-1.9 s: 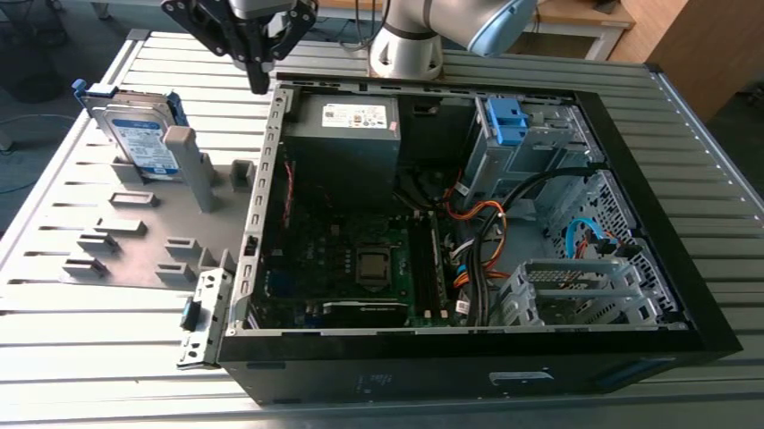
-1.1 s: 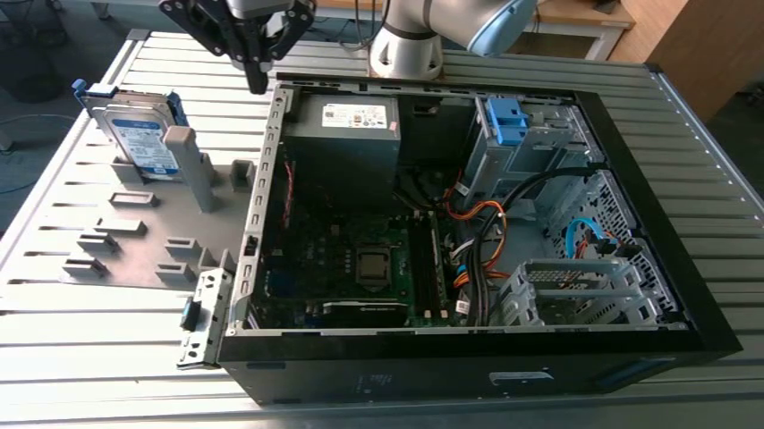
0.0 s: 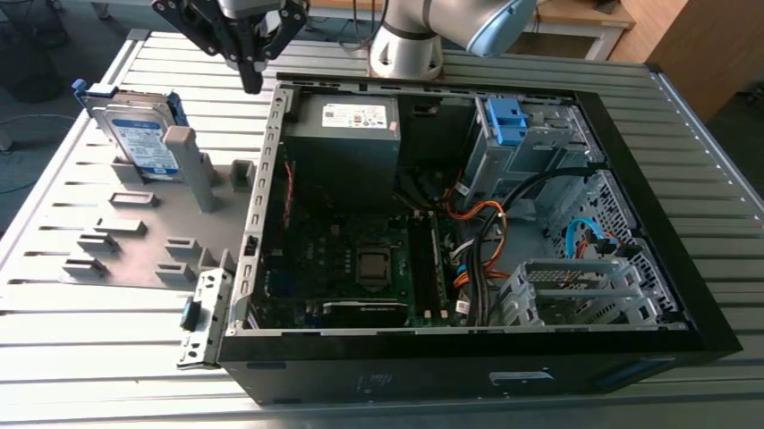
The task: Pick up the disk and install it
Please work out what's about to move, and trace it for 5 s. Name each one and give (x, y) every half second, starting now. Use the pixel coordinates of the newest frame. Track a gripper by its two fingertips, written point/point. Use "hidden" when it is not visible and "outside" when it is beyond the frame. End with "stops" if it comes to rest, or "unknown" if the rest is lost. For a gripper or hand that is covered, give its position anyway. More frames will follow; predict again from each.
gripper: (260, 92)/(259, 92) (258, 92)/(257, 92) (252, 92)/(252, 91) (251, 92)/(251, 91) (245, 91)/(244, 91) (244, 91)/(244, 91) (243, 91)/(243, 91) (242, 91)/(242, 91) (241, 91)/(241, 91) (234, 91)/(233, 91) (233, 91)/(232, 91)

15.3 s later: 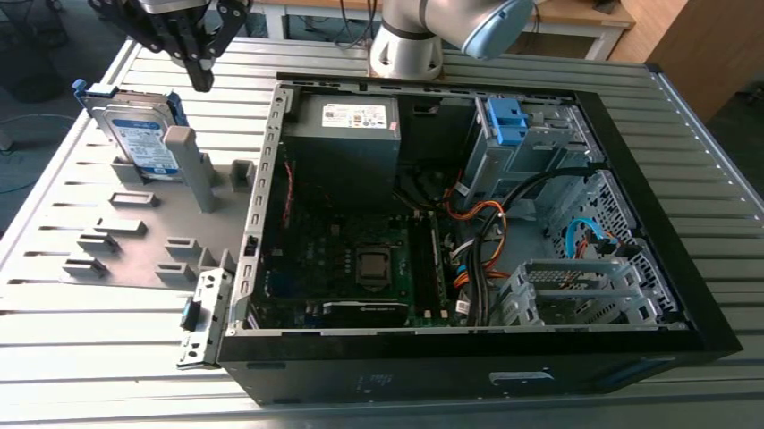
gripper: (211, 90)/(211, 90) (210, 90)/(210, 90) (209, 90)/(209, 90) (208, 90)/(208, 90) (203, 90)/(202, 90) (196, 89)/(196, 89) (190, 89)/(190, 89) (189, 89)/(189, 89) (188, 89)/(187, 89) stops

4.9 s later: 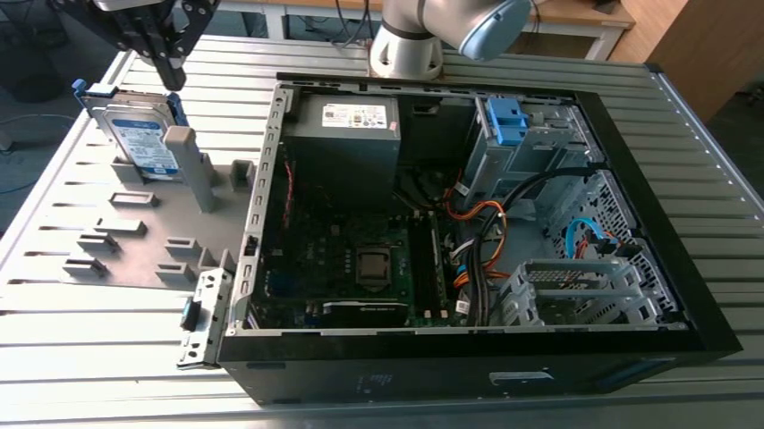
gripper: (184, 89)/(183, 89) (181, 89)/(180, 89) (179, 89)/(179, 89) (178, 89)/(177, 89) (176, 89)/(175, 89) (174, 89)/(174, 89) (173, 89)/(172, 89) stops

